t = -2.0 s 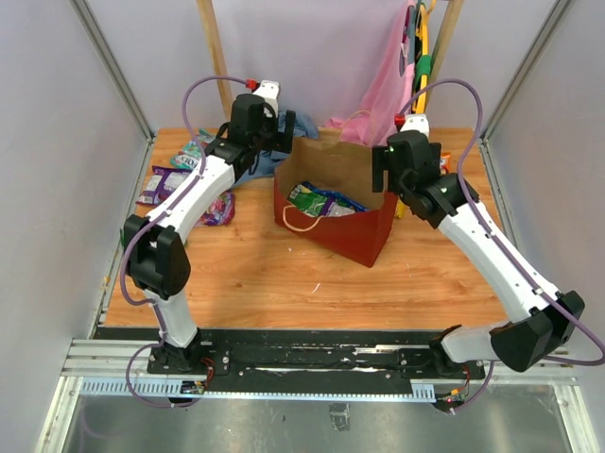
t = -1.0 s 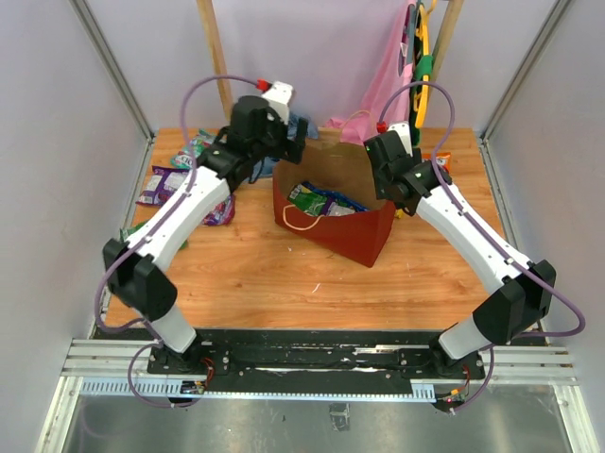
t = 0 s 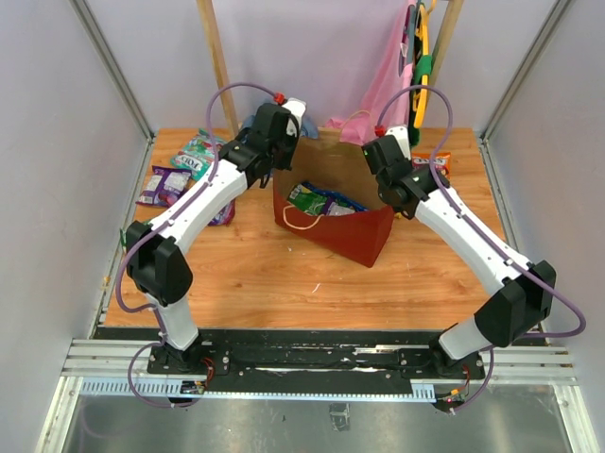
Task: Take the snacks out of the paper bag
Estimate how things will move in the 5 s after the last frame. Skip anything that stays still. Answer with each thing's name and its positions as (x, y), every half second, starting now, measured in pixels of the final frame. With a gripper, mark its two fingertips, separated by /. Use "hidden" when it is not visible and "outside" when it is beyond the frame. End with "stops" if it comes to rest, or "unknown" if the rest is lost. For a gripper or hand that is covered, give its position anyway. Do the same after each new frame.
red paper bag: (336, 198) (319, 194) (290, 184) (271, 179) (276, 181) (299, 191) (318, 203) (341, 214) (313, 202) (272, 188) (271, 189)
green and yellow candy packet: (312, 202) (296, 198) (266, 183) (259, 174) hidden hidden hidden hidden hidden hidden hidden
purple candy packet: (340, 211) (329, 210) (299, 202) (280, 197) (285, 214) (298, 225) hidden hidden hidden hidden (289, 247)
blue chip bag: (335, 199) (326, 197) (295, 185) (281, 185) (284, 199) hidden hidden hidden hidden hidden hidden
robot's left gripper: (286, 155)/(286, 155) (269, 152)/(269, 152) (242, 130)/(242, 130) (241, 109)/(241, 109) (271, 130)/(271, 130) (329, 159)/(329, 159) (352, 188)/(352, 188) (385, 213)/(385, 213) (346, 206)/(347, 206) (300, 191)/(300, 191) (304, 190)/(304, 190)
robot's right gripper: (400, 188)/(402, 188) (379, 184)/(380, 184) (345, 184)/(346, 184) (311, 190)/(312, 190) (330, 227)/(339, 226) (347, 235)/(380, 231) (386, 255)/(418, 254) (377, 268)/(405, 266) (358, 272)/(382, 269) (335, 262)/(358, 257) (308, 255)/(328, 257)

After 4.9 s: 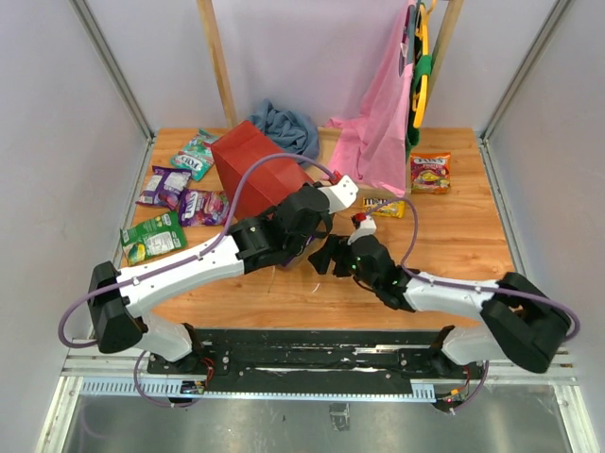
green and yellow candy packet: hidden hidden hidden hidden hidden (376, 236) (425, 228) (434, 214) (421, 231) stops
purple candy packet: (289, 247) (288, 244) (288, 243) (289, 240) (290, 237) (290, 234) stops
robot's left gripper: (302, 191)/(302, 191) (309, 187)/(310, 187) (307, 188)/(307, 188) (305, 186)/(305, 186) (295, 178)/(296, 179) stops
robot's right gripper: (311, 255)/(331, 255) (292, 241)/(305, 247) (288, 237)/(296, 241) (290, 236)/(291, 237) (305, 231)/(305, 231) (389, 233)/(390, 233) (439, 222)/(440, 222) (451, 207)/(451, 207) (431, 229)/(441, 249) (437, 231)/(455, 255) (417, 219)/(442, 234)

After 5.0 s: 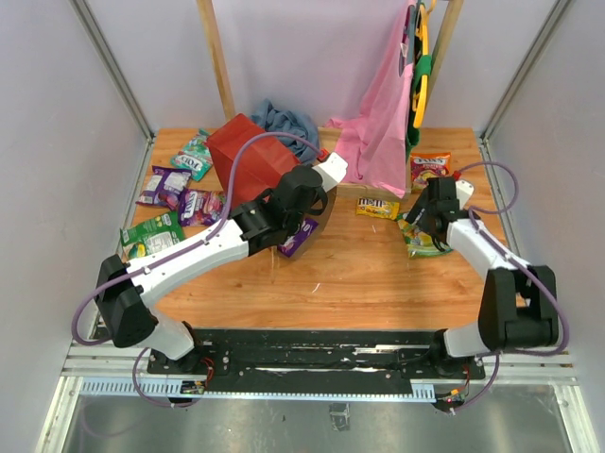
green and yellow candy packet: (423, 233) (426, 230) (434, 229) (434, 214) (434, 198) (433, 186) stops
orange candy packet: (430, 173) (430, 173) (430, 173) (430, 171) (429, 162) (429, 152) stops
robot's right gripper: (415, 220)/(440, 234) (412, 223)/(439, 238) (420, 221)/(445, 236) (417, 204)/(441, 220) (419, 188)/(442, 203) (416, 173)/(439, 189) (436, 177)/(458, 201) (375, 219)/(402, 236) (314, 236)/(331, 239) (295, 231)/(310, 233) (294, 237)/(308, 240)

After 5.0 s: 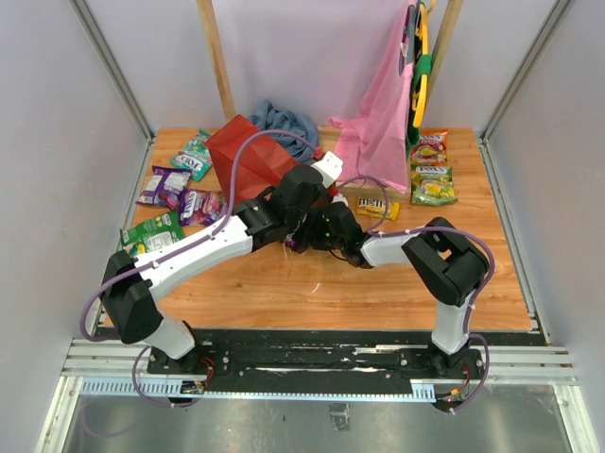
purple candy packet: (295, 226) (294, 226) (307, 230) (355, 245) (366, 251) (365, 252) (377, 256) (413, 266) (424, 269) stops
robot's right gripper: (294, 237)/(307, 239) (294, 234)/(295, 235) (307, 236)/(308, 236) (376, 260)/(376, 260) (387, 248)/(410, 259) (359, 248)/(383, 250) (355, 251)/(386, 252) (409, 256)/(437, 275) (446, 243)/(466, 271) (423, 239)/(442, 266) (411, 249)/(430, 274)

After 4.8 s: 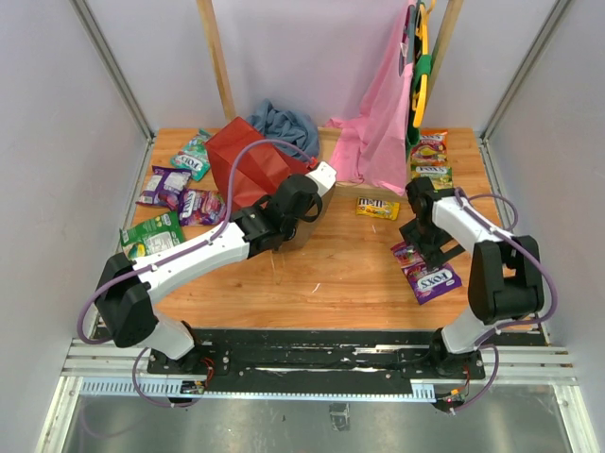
red paper bag: (268, 181) (268, 181) (269, 181) (271, 181) (271, 180) (266, 183) (263, 189) (261, 192) stops
purple candy packet: (425, 269) (430, 267) (438, 255) (445, 237) (446, 227) stops
robot's right gripper: (411, 245)/(430, 270) (413, 253)/(430, 279) (429, 241)/(443, 268) (434, 226)/(447, 252) (436, 204)/(447, 231) (385, 212)/(406, 237) (353, 228)/(383, 241) (306, 244)/(332, 237) (264, 240)/(278, 229) (252, 212)/(269, 202) (244, 186)/(264, 175)

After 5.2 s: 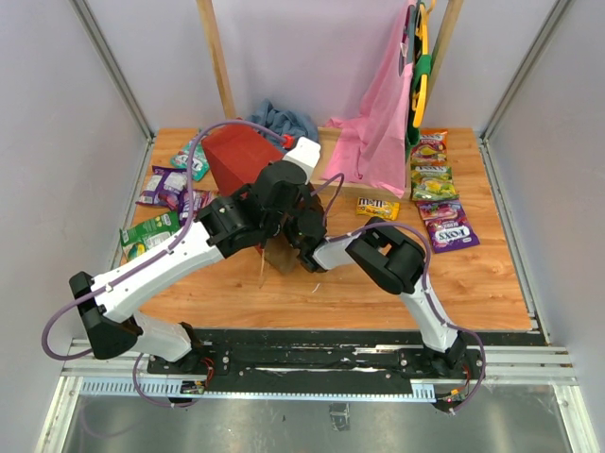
red paper bag: (260, 193) (259, 192) (256, 189) (256, 192) (257, 193) (256, 192) (251, 188) stops
blue chip bag: hidden hidden hidden hidden hidden (293, 233) (336, 252) (380, 272) (408, 255) stops
robot's left gripper: (287, 183)/(290, 184) (286, 178)/(288, 180) (284, 179)/(287, 181) (283, 180)/(286, 181) (281, 180)/(284, 181) (277, 179)/(280, 181) (262, 169)/(265, 170) (257, 157)/(261, 158) (248, 155)/(252, 156) (251, 161)/(255, 161) (258, 162)/(262, 162)
robot's right gripper: (247, 183)/(269, 172) (247, 173)/(270, 161) (247, 160)/(249, 158) (253, 188)/(253, 188) (267, 213)/(268, 212) (294, 212)/(295, 212) (344, 205)/(344, 204) (365, 209)/(366, 209) (367, 209)/(386, 202) (377, 227)/(395, 226) (376, 265)/(394, 268)

